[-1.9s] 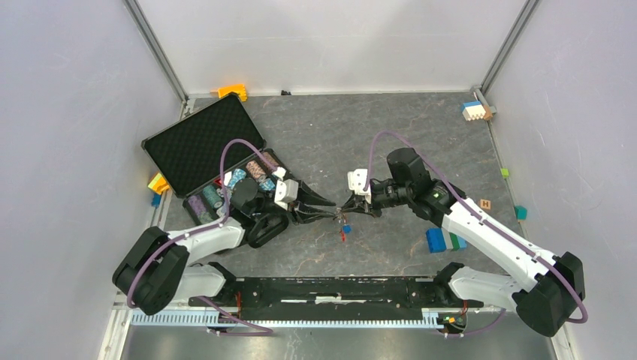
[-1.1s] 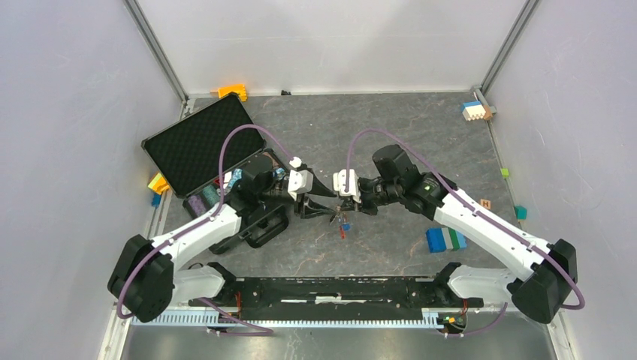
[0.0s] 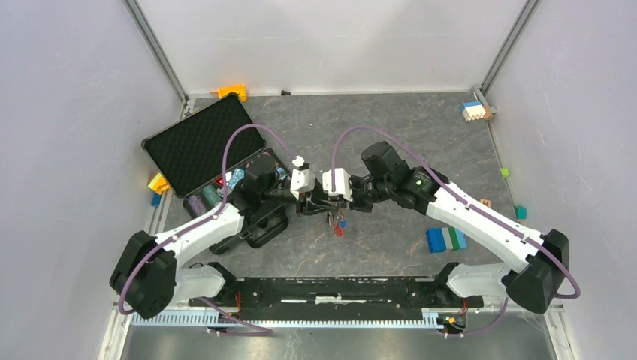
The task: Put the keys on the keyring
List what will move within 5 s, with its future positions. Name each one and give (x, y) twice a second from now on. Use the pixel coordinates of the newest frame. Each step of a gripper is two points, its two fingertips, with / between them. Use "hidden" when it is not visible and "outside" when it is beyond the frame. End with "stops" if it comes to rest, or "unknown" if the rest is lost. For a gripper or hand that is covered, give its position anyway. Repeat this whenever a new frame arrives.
robot's right gripper: (338, 205)/(338, 205) (339, 204)/(339, 204) (339, 205)/(339, 205) (339, 205)/(339, 205) (339, 205)/(339, 205) (339, 205)/(339, 205) (345, 209)/(345, 195) (357, 214)/(356, 197) (352, 213)/(351, 197) (351, 210)/(351, 192) (355, 207)/(356, 190)

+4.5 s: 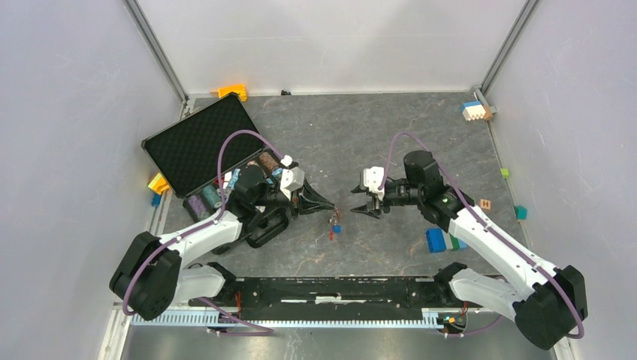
robot's right gripper: (351, 209)/(351, 192) (355, 206)/(356, 190) (352, 217)/(350, 203) (342, 221)/(340, 207) (338, 216)/(337, 208) (337, 212)/(337, 211) (336, 212)/(336, 212) (332, 214)/(332, 214) (339, 220)/(338, 203) (341, 209)/(341, 198) (336, 211)/(336, 204)

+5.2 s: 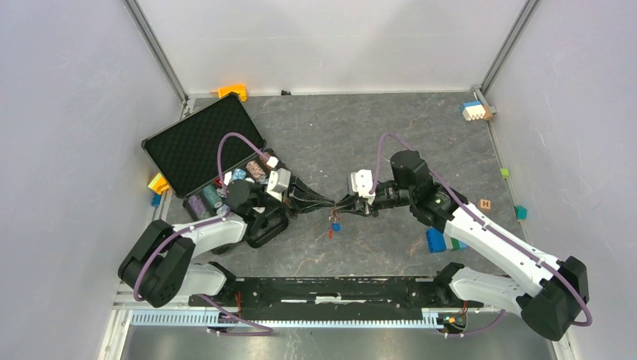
metal keyring holder with red grip: (331, 222) (330, 222) (334, 223) (340, 223) (344, 222) (344, 220) (343, 214) (342, 214) (339, 214) (338, 217) (339, 222)
key with blue tag: (336, 225) (334, 225) (338, 225) (345, 224) (349, 224) (349, 223) (347, 216) (345, 216) (342, 216) (341, 220) (343, 225)
robot's right gripper: (336, 210)/(336, 205) (335, 208)/(335, 207) (337, 206)/(337, 206) (340, 207)/(340, 207) (342, 207)/(342, 207) (344, 200)/(344, 200) (344, 196)/(344, 196) (343, 195)/(343, 195) (343, 196)/(343, 196) (343, 201)/(344, 189) (353, 220)/(353, 199)

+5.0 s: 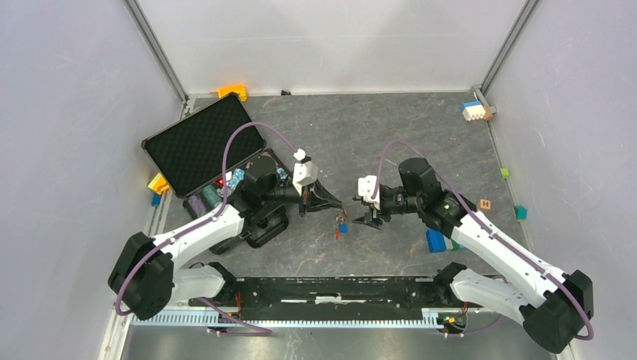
metal keyring holder with red grip: (339, 223) (340, 223) (339, 226) (340, 225) (344, 224) (344, 225) (344, 229) (341, 231) (336, 234) (332, 235) (328, 236)
robot's right gripper: (352, 220)/(352, 200) (345, 221)/(344, 203) (345, 218)/(344, 203) (343, 215)/(343, 204) (343, 212)/(343, 208) (343, 213)/(343, 210) (343, 219)/(342, 216) (344, 222)/(343, 217) (342, 222)/(342, 220) (340, 223)/(340, 222) (338, 226)/(338, 225)

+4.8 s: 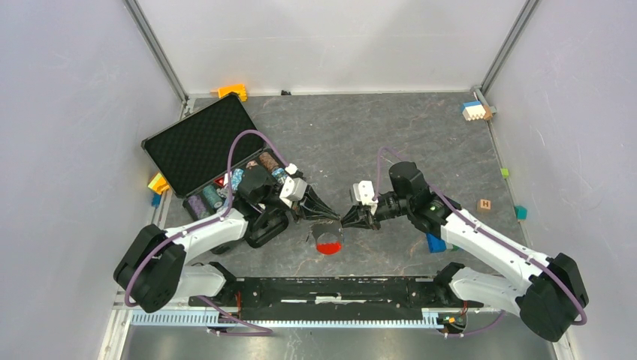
metal keyring holder with red grip: (327, 237) (329, 235) (331, 232) (332, 232) (339, 232) (341, 230) (338, 229) (341, 227) (351, 219) (351, 216) (354, 224)
key with blue tag: (339, 234) (340, 232) (336, 232) (336, 234) (342, 234) (344, 232) (342, 233) (346, 232) (355, 221) (359, 217) (384, 228)
robot's left gripper: (340, 216)/(340, 216) (340, 216)/(340, 216) (338, 216)/(338, 216) (338, 215)/(338, 215) (339, 214)/(339, 214) (339, 214)/(339, 214) (338, 213)/(338, 213) (339, 212)/(339, 212) (343, 197)/(341, 209) (344, 196)/(343, 204) (348, 197)/(348, 201)
robot's right gripper: (339, 225)/(338, 224) (339, 225)/(339, 224) (346, 229)/(344, 215) (345, 220)/(343, 210) (341, 220)/(340, 213) (339, 216)/(339, 213) (339, 213)/(339, 213) (342, 210)/(342, 210) (346, 203)/(346, 203) (347, 194)/(347, 194) (349, 193)/(349, 193)

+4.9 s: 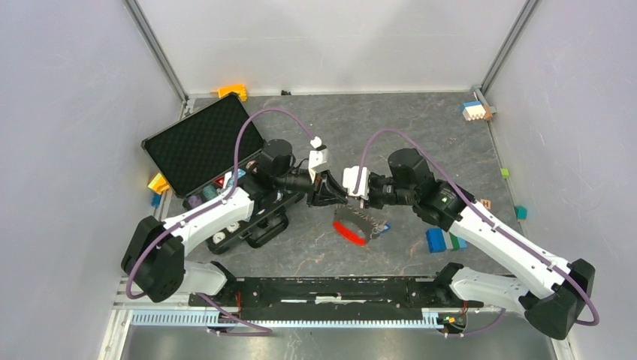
robot's left gripper: (348, 197)/(348, 201) (341, 193)/(343, 203) (321, 199)/(325, 218) (302, 199)/(307, 219) (298, 199)/(304, 217) (290, 191)/(299, 209) (294, 194)/(301, 212) (292, 189)/(301, 207) stops
robot's right gripper: (347, 192)/(347, 192) (365, 196)/(367, 188) (368, 235)/(367, 216) (367, 227)/(369, 212) (355, 242)/(353, 227) (355, 240)/(354, 225) (371, 222)/(373, 210) (354, 241)/(354, 227) (350, 246)/(350, 233) (348, 236)/(348, 234) (356, 231)/(357, 220)

